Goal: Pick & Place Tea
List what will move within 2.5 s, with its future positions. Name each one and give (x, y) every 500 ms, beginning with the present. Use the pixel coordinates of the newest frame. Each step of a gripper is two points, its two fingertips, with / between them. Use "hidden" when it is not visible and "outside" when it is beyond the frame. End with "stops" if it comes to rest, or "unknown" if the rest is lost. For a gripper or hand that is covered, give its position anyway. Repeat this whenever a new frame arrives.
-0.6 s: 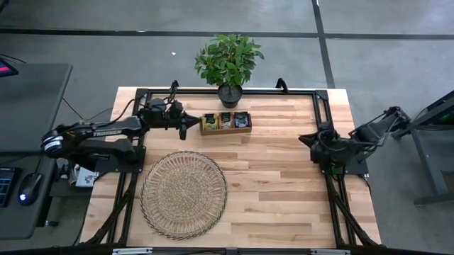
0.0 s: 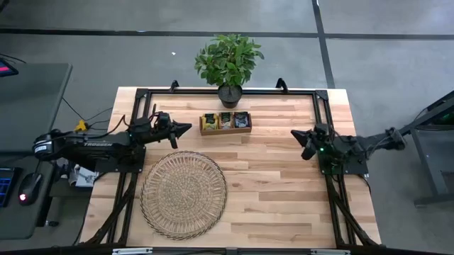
robot's left gripper: (192, 125)/(192, 125) (191, 128)/(191, 128) (190, 123)/(190, 123) (185, 126)/(185, 126) (186, 130)/(186, 130) (189, 137)/(189, 137)

